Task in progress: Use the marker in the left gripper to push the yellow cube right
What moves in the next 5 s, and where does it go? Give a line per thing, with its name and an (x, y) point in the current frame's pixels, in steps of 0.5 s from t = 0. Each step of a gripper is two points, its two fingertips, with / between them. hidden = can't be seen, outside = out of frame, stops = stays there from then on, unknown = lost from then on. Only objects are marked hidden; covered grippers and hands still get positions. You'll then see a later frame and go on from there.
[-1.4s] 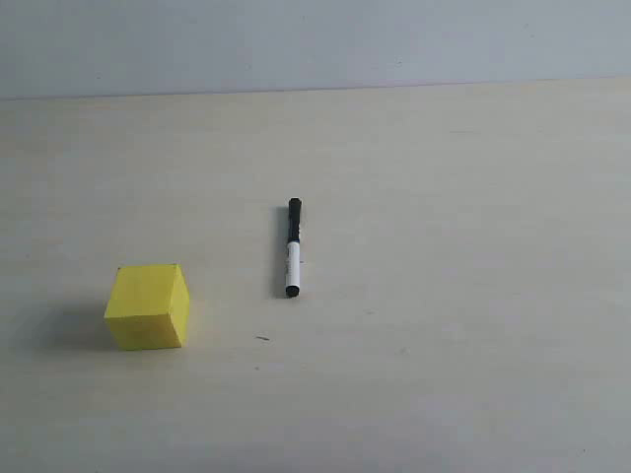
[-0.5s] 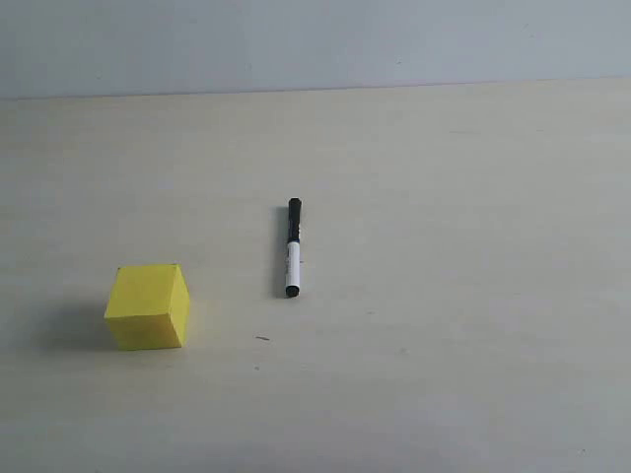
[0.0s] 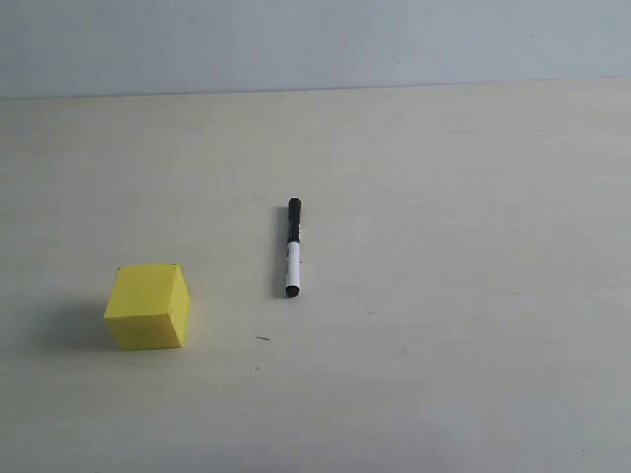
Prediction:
black and white marker: (293, 247) (293, 247) (293, 247) (293, 247) (293, 247) (293, 247) (293, 247) hidden hidden (10, 312) (12, 314)
robot's left gripper: outside outside (98, 112)/(99, 112) (261, 239)/(263, 240) (292, 263)/(336, 271) (280, 266)/(322, 274) (273, 282)/(314, 290) (273, 253)/(291, 261) outside outside outside

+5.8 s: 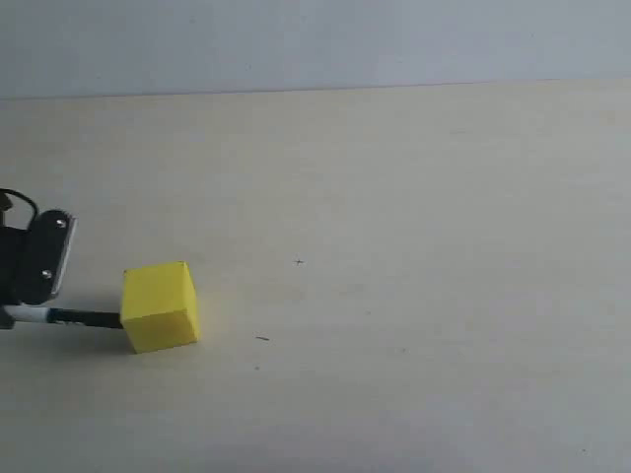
yellow cube: (160, 306) (198, 304) (234, 322) (250, 323) (285, 324) (307, 325) (313, 326) (327, 325) (337, 322) stops
black and white marker: (59, 316) (57, 291) (127, 316) (139, 310) (187, 320) (205, 330) (200, 332) (197, 333) (188, 322) (187, 315) (133, 300)
robot's left gripper: (11, 311)/(4, 332) outside (75, 306)/(67, 326) (65, 305)/(58, 326) (99, 304)/(92, 325) (145, 325)/(137, 347) (171, 324)/(164, 346) (154, 312)/(148, 335) (147, 309)/(140, 331) (125, 313)/(121, 335) (62, 307)/(62, 328)

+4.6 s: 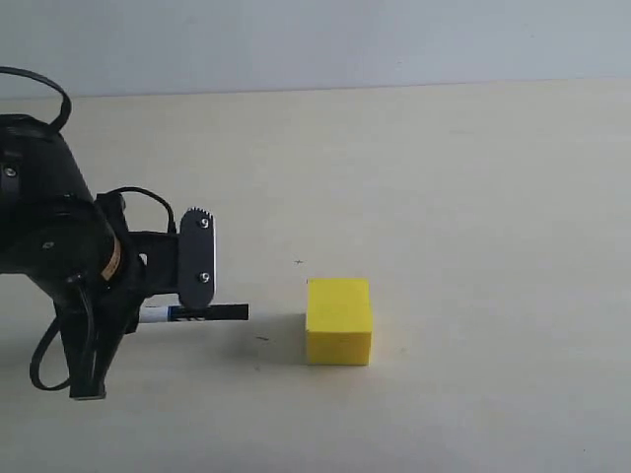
yellow cube: (339, 321) (339, 321) (339, 321) (377, 322) (408, 321) (437, 320) (460, 317) (482, 314) stops
black and white marker: (187, 313) (119, 297) (230, 303) (244, 313) (293, 317) (338, 319) (365, 315) (392, 311) (335, 281) (273, 230) (246, 227)
robot's left gripper: (124, 314)/(121, 336) (53, 306)/(53, 327) (165, 308)/(164, 330) (179, 311)/(176, 333) (212, 318)/(211, 340) (255, 321)/(254, 343) (299, 341)/(297, 365) (326, 311)/(326, 333) (284, 307)/(286, 329) (224, 248)/(242, 258) (225, 274)/(246, 277)

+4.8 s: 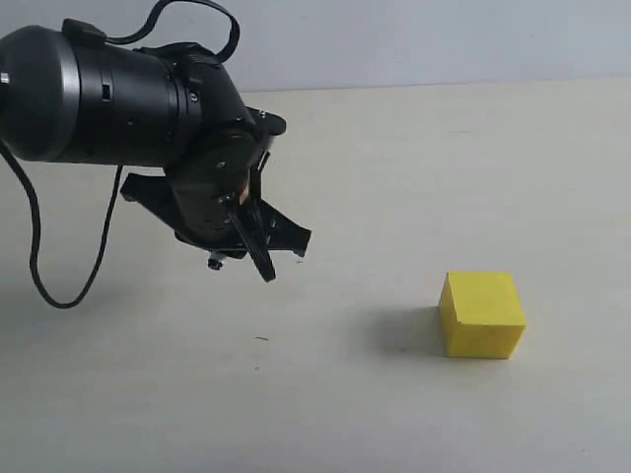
black and white marker: (237, 219) (259, 240) (282, 262) (280, 279) stops
robot's left gripper: (217, 250)/(237, 256) (268, 283)/(288, 282) (278, 302)/(297, 302) (273, 322)/(293, 320) (266, 292)/(331, 292) (339, 170)/(340, 170) outside outside outside outside outside

